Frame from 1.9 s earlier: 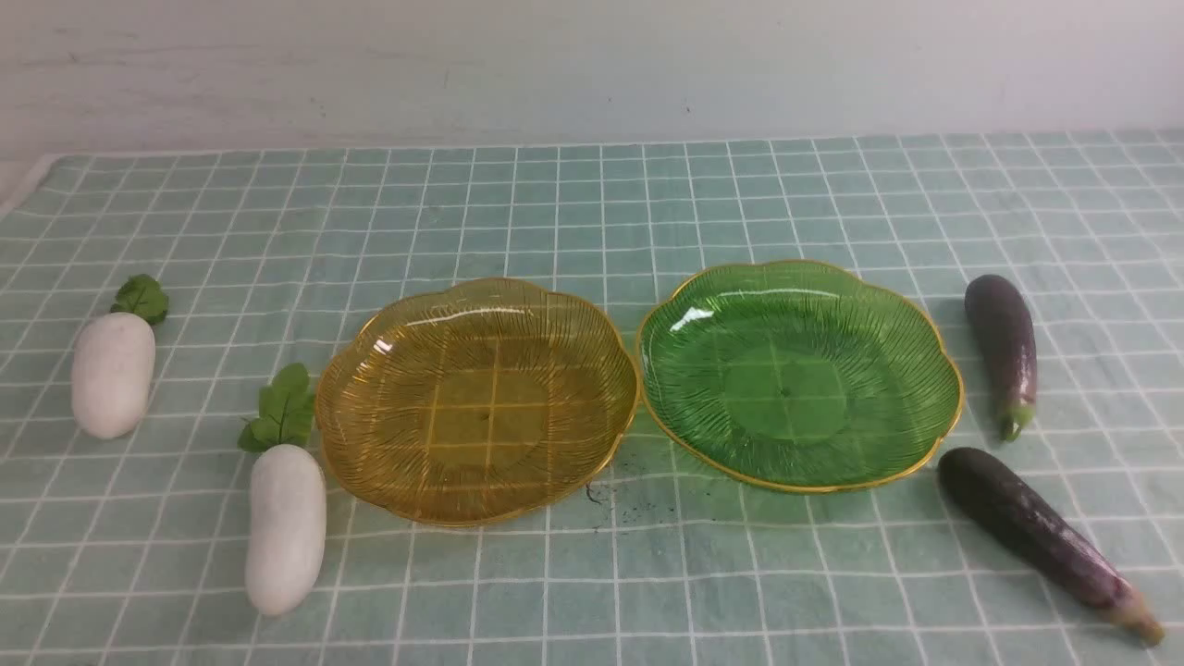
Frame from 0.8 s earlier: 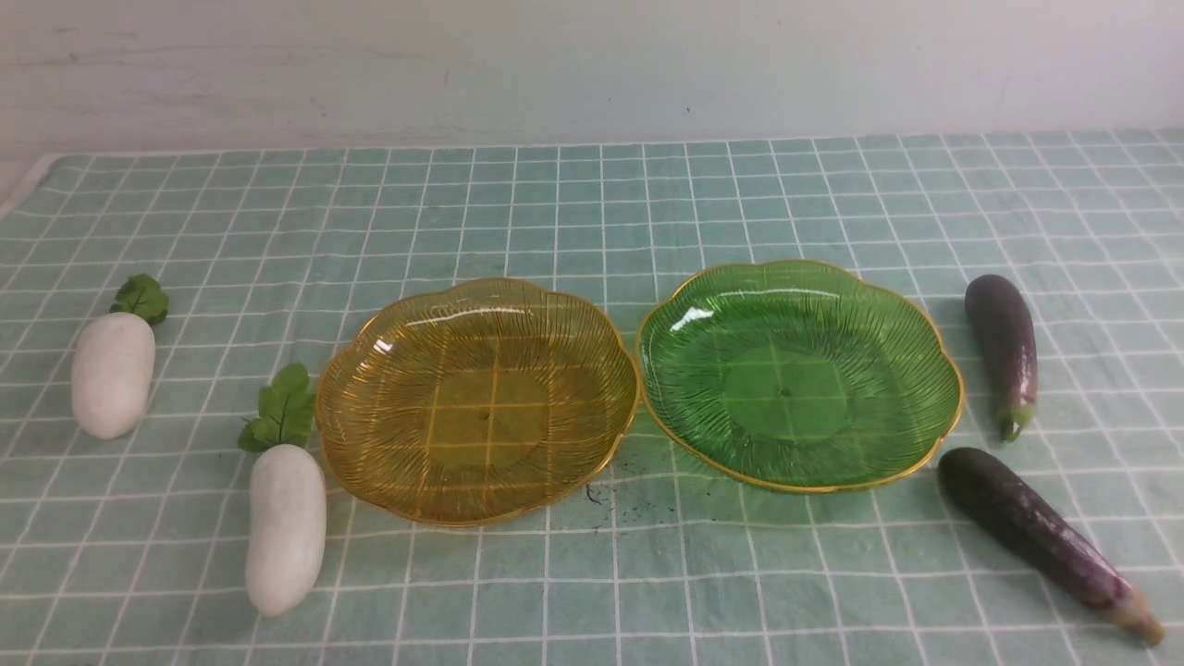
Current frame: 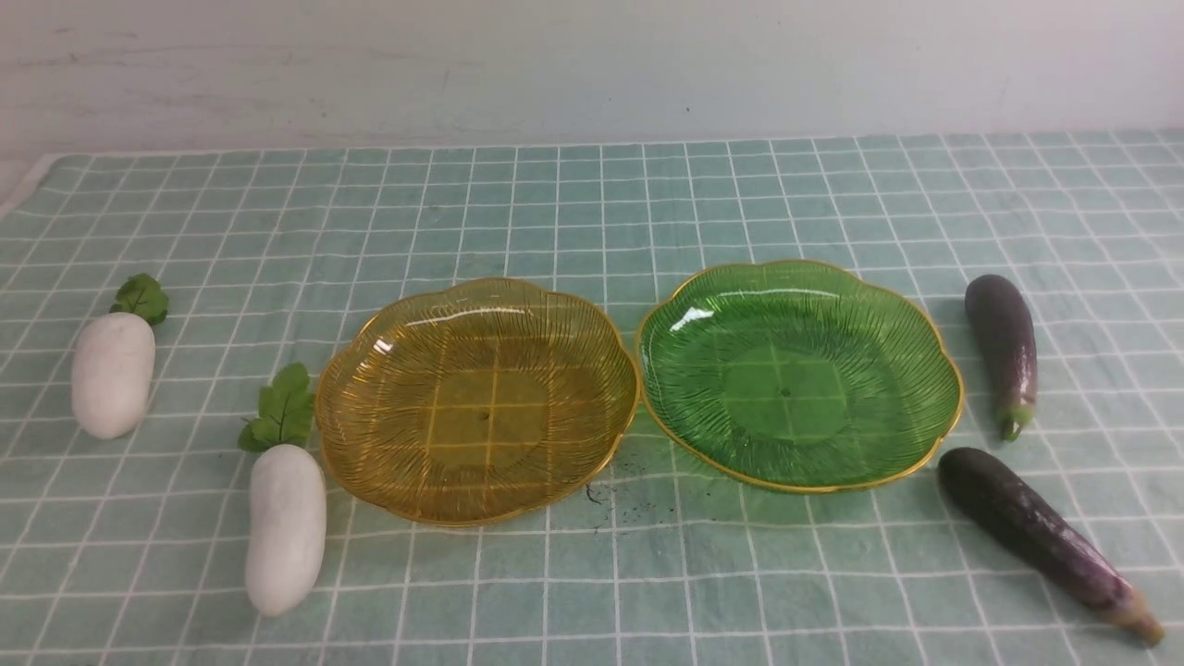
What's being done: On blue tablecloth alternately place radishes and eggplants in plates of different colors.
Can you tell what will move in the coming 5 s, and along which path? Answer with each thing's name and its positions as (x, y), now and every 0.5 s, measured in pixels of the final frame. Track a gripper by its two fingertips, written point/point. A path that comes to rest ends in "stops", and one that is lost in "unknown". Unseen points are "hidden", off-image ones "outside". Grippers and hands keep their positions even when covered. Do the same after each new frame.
purple eggplant with tan stem: (1042, 538) (1042, 538) (1042, 538) (1042, 538) (1042, 538) (1052, 544) (1066, 522) (1003, 436) (815, 313) (728, 363) (805, 363)
robot's right gripper: outside outside outside (1127, 573)/(1133, 574) (1042, 480)/(1098, 465) (1013, 558)/(1071, 541) (1026, 557)/(1065, 547) (983, 431)/(1026, 438) (761, 271)/(793, 275) (727, 330)/(784, 329) (883, 270)/(940, 276)

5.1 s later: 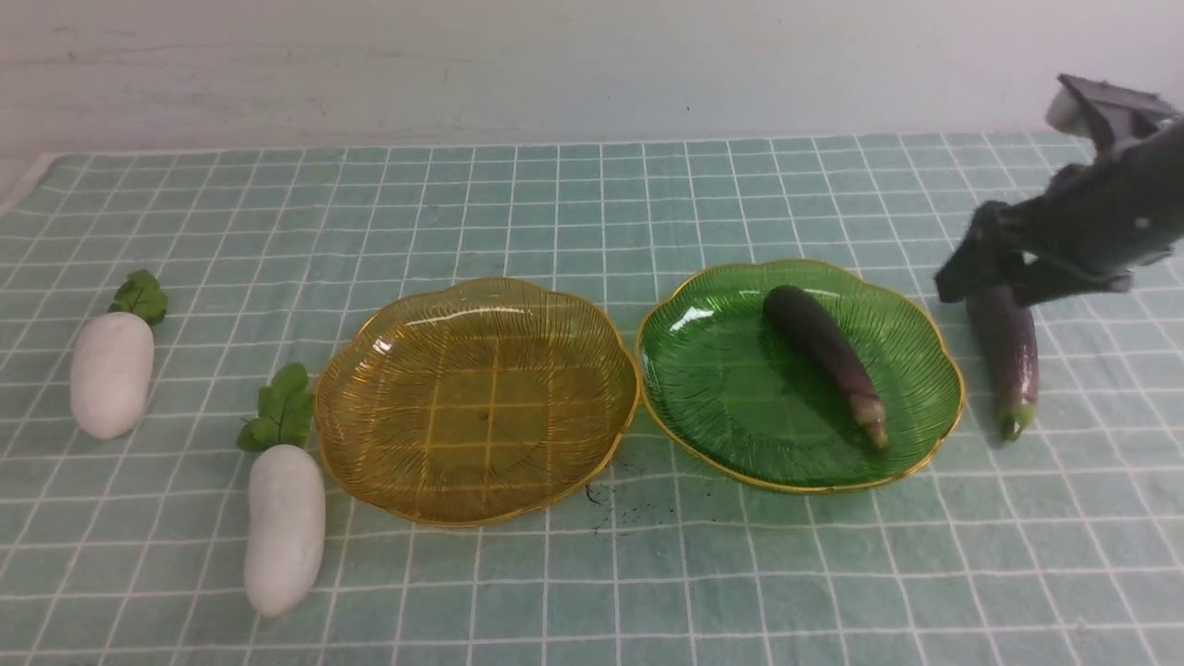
purple eggplant with tan stem: (827, 359) (849, 348) stops
purple eggplant with green stem: (1005, 352) (1005, 352) (1010, 352) (986, 237) (812, 311) (812, 359) (812, 368) stops
white radish with green leaves: (283, 499) (283, 499) (283, 499) (283, 499) (283, 499) (283, 499) (283, 499) (283, 499) (283, 499) (283, 499) (253, 490)
robot's left gripper: outside outside outside outside outside outside outside (138, 650)/(138, 650) (157, 578)/(157, 578) (194, 556)/(221, 553) (223, 543)/(299, 533)
robot's right gripper: (936, 290)/(999, 293) (1020, 313)/(1097, 315) (997, 396)/(1058, 398) (991, 290)/(1025, 297) (822, 349)/(853, 347) (826, 359)/(897, 347) (1052, 407)/(1098, 395) outside outside outside outside

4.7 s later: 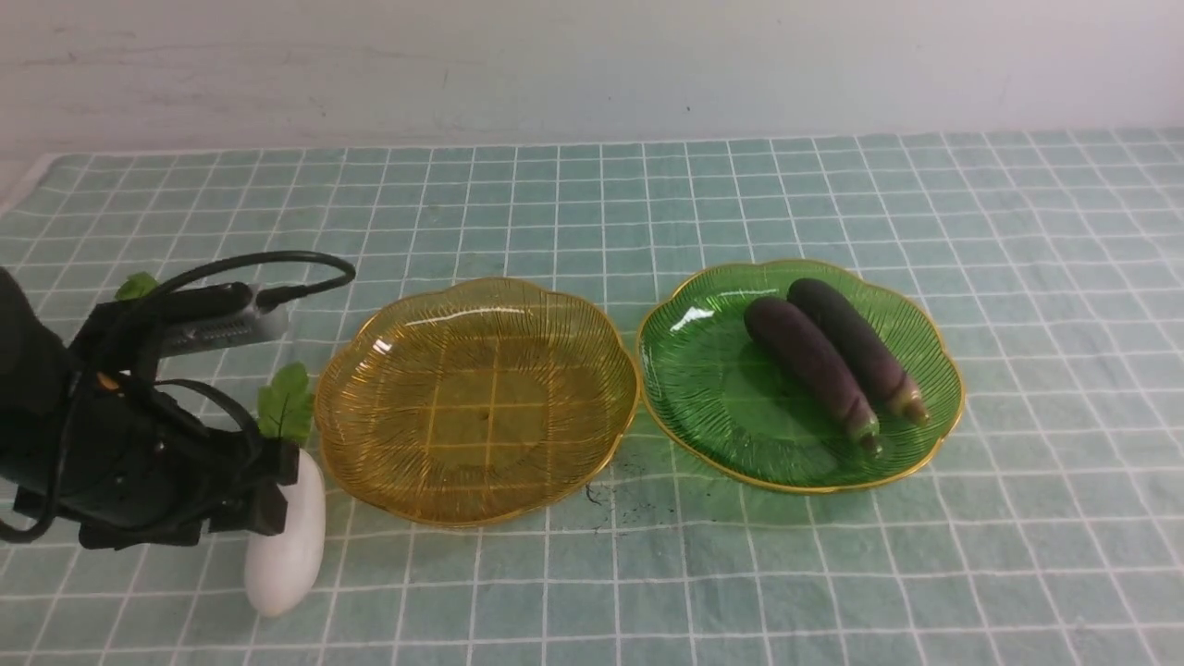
white radish with green leaves: (283, 499) (226, 483) (297, 406) (461, 359) (511, 395) (500, 398) stops
white radish with green leaves: (117, 361) (117, 361) (117, 361) (117, 361) (117, 361) (116, 361) (109, 362) (103, 362) (261, 358) (433, 355) (437, 383)
robot's left gripper: (207, 527)/(273, 518) (234, 566)/(298, 559) (127, 458)/(207, 452) (438, 405)/(499, 402) (456, 348)/(535, 344) (105, 258)/(107, 258) (52, 363)/(119, 351) (58, 399)/(121, 393) (183, 313)/(248, 304) (380, 398)/(437, 396) (372, 402)/(441, 401)

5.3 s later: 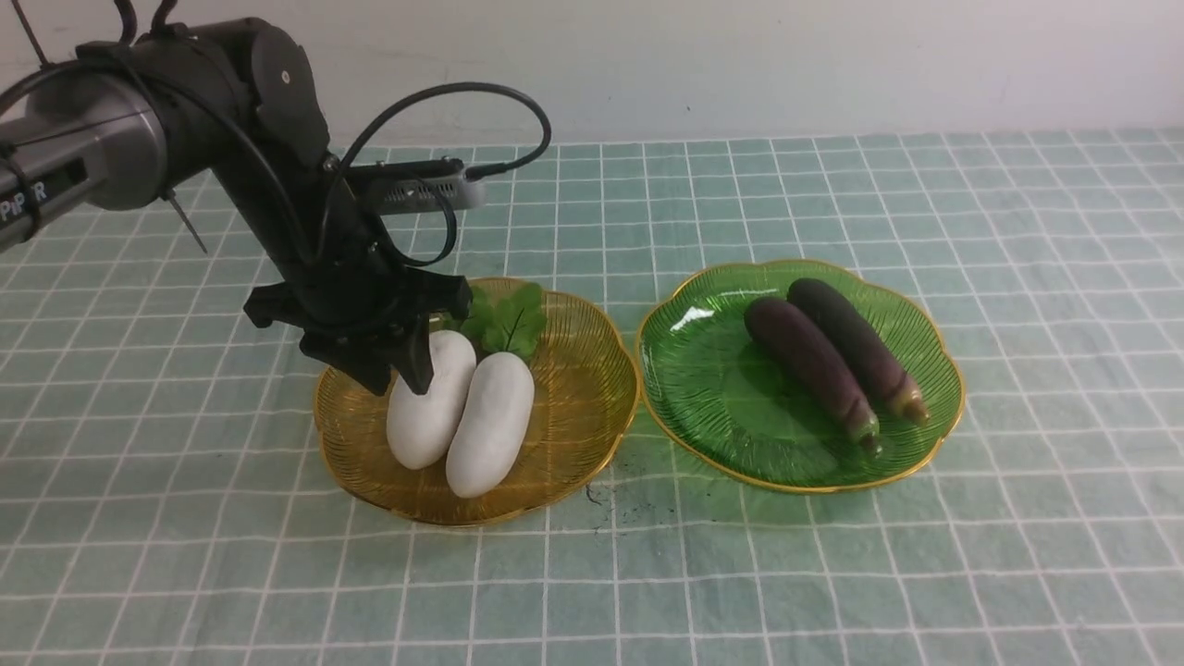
robot's left gripper: (390, 386)/(424, 385) (407, 327)/(407, 327) (408, 269)/(408, 269) (342, 105)/(342, 105) (138, 204)/(138, 204) (94, 497)/(94, 497) (142, 640)/(142, 640) outside outside stops

